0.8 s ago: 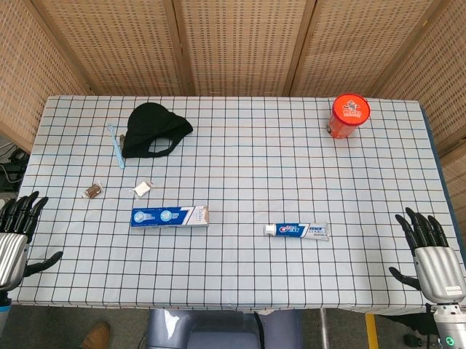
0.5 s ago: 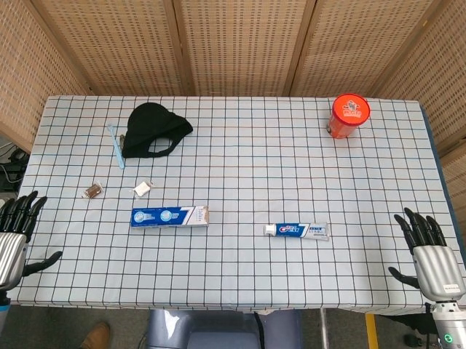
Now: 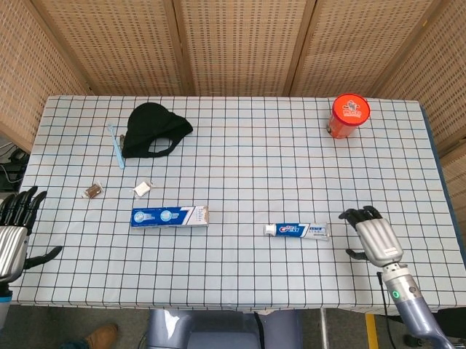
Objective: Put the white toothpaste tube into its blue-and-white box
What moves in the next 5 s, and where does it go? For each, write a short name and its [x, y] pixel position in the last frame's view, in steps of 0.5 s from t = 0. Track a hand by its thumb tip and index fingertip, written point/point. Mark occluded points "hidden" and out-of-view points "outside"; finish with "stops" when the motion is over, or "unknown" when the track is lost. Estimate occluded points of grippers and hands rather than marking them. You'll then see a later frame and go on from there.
white and blue toothpaste tube: [297, 230] [297, 230] [297, 230] [297, 233] [297, 230] [312, 228] [314, 228] [316, 226] [319, 217] [321, 197] [308, 190]
blue-and-white toothpaste box: [170, 217] [170, 217] [170, 217] [170, 217] [170, 217] [170, 217] [170, 217] [170, 216] [175, 207] [183, 206] [190, 205]
left robot hand: [62, 247]/[47, 192] [63, 245]/[48, 190] [62, 244]/[47, 189] [63, 244]/[49, 189] [76, 240]/[68, 185] [132, 231]/[141, 183] [156, 231]/[166, 198] [159, 228]/[165, 204] [167, 221]/[167, 197] [175, 221]/[176, 196] [183, 219]/[184, 195]
right robot hand: [347, 251]/[339, 217] [315, 248]/[307, 220] [306, 245]/[299, 221] [305, 242]/[302, 225] [306, 241]/[306, 224] [320, 241]/[321, 223] [323, 240]/[324, 223] [324, 238]/[325, 220] [327, 228]/[328, 211] [329, 209]/[331, 189] [317, 201]/[317, 181]

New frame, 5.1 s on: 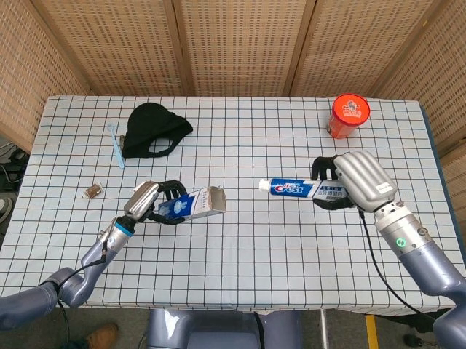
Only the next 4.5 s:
white and blue toothpaste tube: [305, 189] [288, 193] [278, 201] [268, 208] [255, 214] [236, 216] [228, 215] hidden hidden hidden
blue-and-white toothpaste box: [191, 205] [198, 204] [202, 207] [205, 211] [214, 216] [225, 219] [225, 217] [203, 212] [183, 210] [178, 214]
left robot hand: [184, 219]/[186, 194] [191, 219]/[192, 194] [194, 222]/[196, 197] [198, 224]/[200, 199] [207, 229]/[210, 205] [219, 233]/[220, 205] [219, 232]/[219, 203] [197, 224]/[197, 200] [177, 220]/[178, 199] [171, 217]/[175, 173]
right robot hand: [314, 201]/[314, 180] [298, 205]/[298, 183] [287, 212]/[286, 191] [278, 218]/[276, 198] [272, 223]/[267, 204] [263, 231]/[245, 199] [289, 197]/[269, 137] [342, 190]/[333, 130] [358, 215]/[352, 162] [362, 224]/[359, 172]

